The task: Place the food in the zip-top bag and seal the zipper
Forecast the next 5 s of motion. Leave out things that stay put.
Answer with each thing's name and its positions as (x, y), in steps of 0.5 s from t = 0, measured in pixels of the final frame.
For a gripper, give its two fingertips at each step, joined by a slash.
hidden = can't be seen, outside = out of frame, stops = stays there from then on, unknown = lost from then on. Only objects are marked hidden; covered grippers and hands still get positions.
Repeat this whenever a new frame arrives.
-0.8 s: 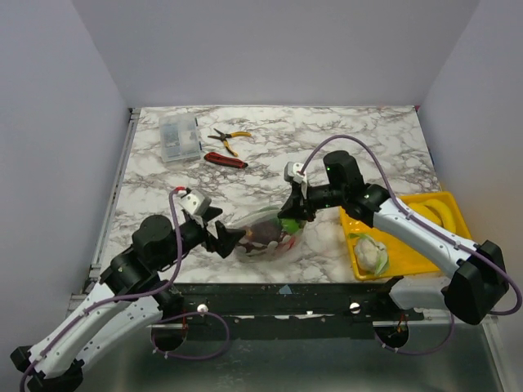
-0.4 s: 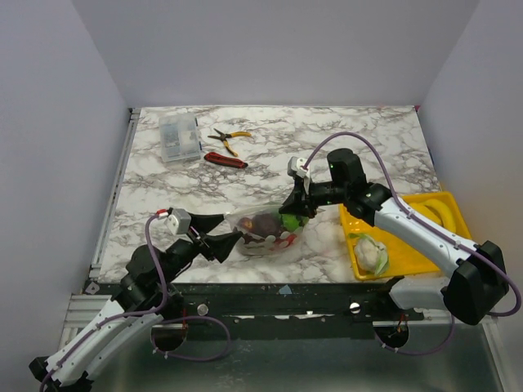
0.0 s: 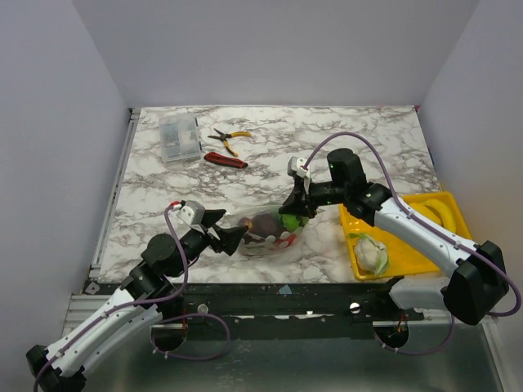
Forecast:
clear polka-dot zip-top bag with food: (266, 230) (268, 230) (269, 232) (268, 233) (267, 233) (266, 234) (264, 235) (261, 238) (255, 235) (241, 234) (238, 232)
robot's left gripper: (227, 211)/(247, 225) (241, 219)/(242, 220) (243, 221)/(243, 222) (243, 222)/(243, 222) (242, 221)/(242, 222) (241, 221)/(242, 222) (240, 222)/(241, 223) (239, 225)/(239, 225) (232, 220)/(232, 220) (212, 212)/(212, 212) (204, 212)/(204, 212)
robot's right gripper: (279, 210)/(279, 210) (279, 212)/(279, 209) (248, 227)/(249, 208) (232, 225)/(231, 218) (229, 226)/(228, 218) (229, 222)/(229, 222) (230, 223)/(230, 223) (243, 223)/(243, 223) (268, 216)/(268, 216) (277, 217)/(277, 217) (280, 219)/(280, 219)

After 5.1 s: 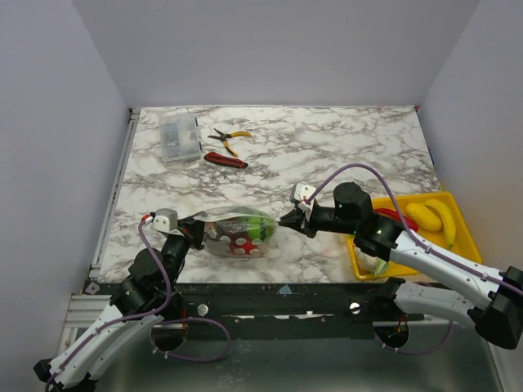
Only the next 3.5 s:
clear polka-dot zip-top bag with food: (237, 232) (235, 232) (233, 231) (234, 220) (252, 213) (261, 204) stops
robot's left gripper: (203, 212)/(204, 212) (200, 212)/(201, 212) (198, 211)/(199, 211) (205, 198)/(205, 198) (255, 179)/(255, 180) (284, 175)/(292, 179) (273, 169)/(299, 181) (220, 153)/(252, 168)
robot's right gripper: (280, 219)/(280, 219) (281, 221)/(281, 221) (279, 229)/(282, 217) (284, 203)/(306, 185) (306, 182)/(334, 177) (333, 180)/(360, 181) (344, 180)/(371, 183) (352, 176)/(381, 179)

